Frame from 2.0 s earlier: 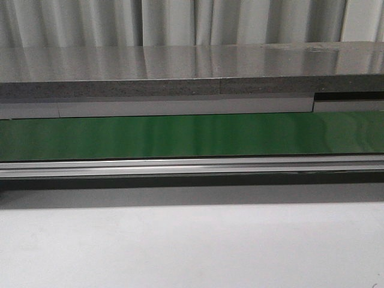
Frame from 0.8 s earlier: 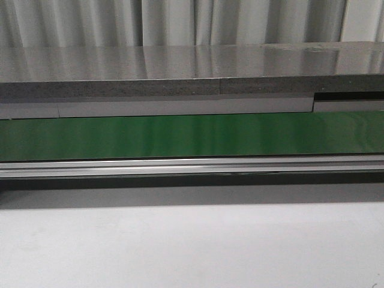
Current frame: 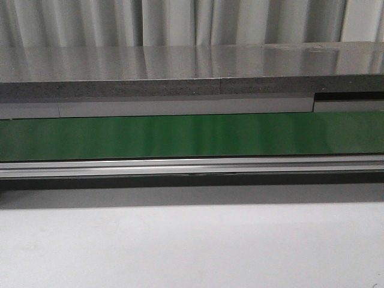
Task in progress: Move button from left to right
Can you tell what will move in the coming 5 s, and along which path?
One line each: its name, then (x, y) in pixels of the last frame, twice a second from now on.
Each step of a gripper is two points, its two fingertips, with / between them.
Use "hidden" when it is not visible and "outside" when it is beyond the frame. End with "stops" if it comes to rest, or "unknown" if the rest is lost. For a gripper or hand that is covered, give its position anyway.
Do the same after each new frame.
black push button with yellow cap: hidden hidden hidden hidden hidden hidden hidden (10, 133) (30, 133) (56, 132) (82, 132)
robot's left gripper: outside outside outside outside outside outside outside/(4, 85) outside outside outside outside

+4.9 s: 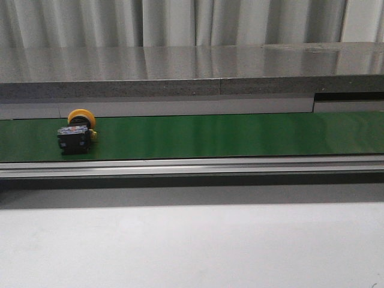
black push button with yellow cap: (77, 132) (101, 131) (125, 131) (151, 130) (176, 130) (201, 129) (226, 128) (250, 128) (275, 127) (288, 127) (297, 126)
robot's right gripper: outside outside outside outside outside outside outside (375, 25)/outside (292, 82)/(326, 81) (284, 118)/(316, 117) (286, 142)/(314, 140)

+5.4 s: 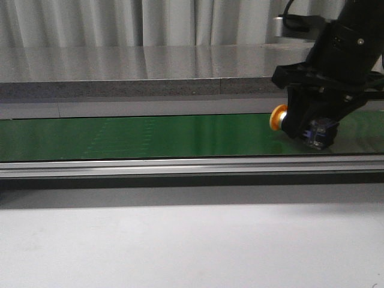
black push button with yellow cap: (305, 126) (353, 86) hidden hidden hidden hidden hidden hidden hidden hidden hidden
robot's right gripper: (288, 137)/(311, 136) (323, 85)/(346, 85) outside outside outside outside outside outside outside outside outside

